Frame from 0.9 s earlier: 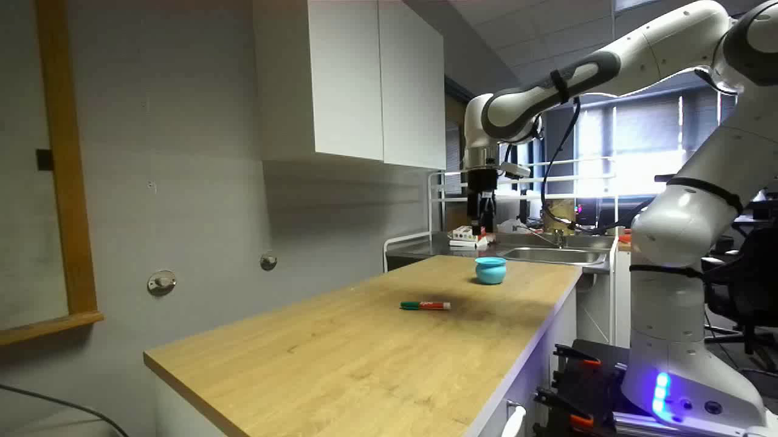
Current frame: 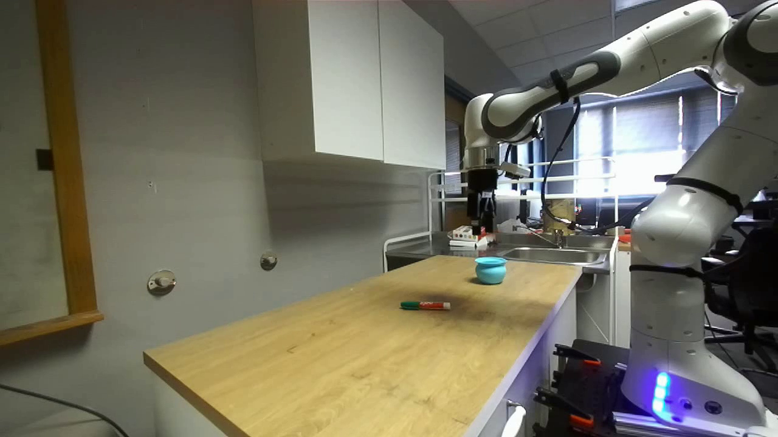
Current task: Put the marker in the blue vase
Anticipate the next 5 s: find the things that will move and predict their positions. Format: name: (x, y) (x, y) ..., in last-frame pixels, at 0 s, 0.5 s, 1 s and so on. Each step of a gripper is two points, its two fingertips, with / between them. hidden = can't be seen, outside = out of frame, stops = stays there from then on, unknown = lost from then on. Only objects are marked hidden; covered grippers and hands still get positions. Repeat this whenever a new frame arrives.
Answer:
red marker with green cap: (425, 306) (425, 306) (425, 306) (425, 306) (425, 306) (425, 306) (425, 306) (425, 304) (428, 295) (434, 274) (452, 230)
gripper: (488, 232)/(476, 234) (488, 232)/(476, 234) (482, 235)/(470, 238) (463, 251)/(455, 258) (447, 273)/(445, 283) (437, 284)/(436, 294) (432, 301)/(431, 310) (427, 302)/(427, 305) (428, 300)/(428, 303) (435, 274)/(435, 277) (455, 229)/(453, 231)

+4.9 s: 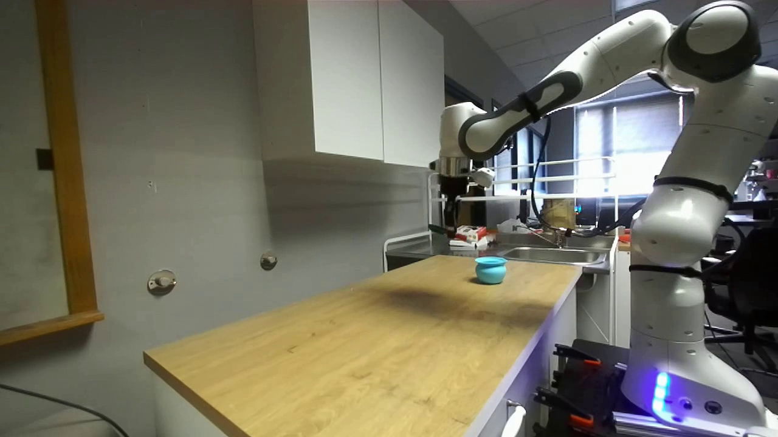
red marker with green cap: (450, 233) (469, 208) (480, 215) (486, 224) (486, 235) (485, 245) (482, 249) (480, 252) (480, 258) (485, 261) (487, 263)
gripper: (452, 235)/(451, 237) (471, 208)/(469, 210) (481, 209)/(479, 210) (492, 230)/(489, 232) (494, 243)/(491, 245) (490, 250)/(488, 251) (487, 250)/(484, 252) (482, 253)/(479, 255) (482, 250)/(475, 255) (484, 245)/(472, 253) (484, 239)/(473, 247)

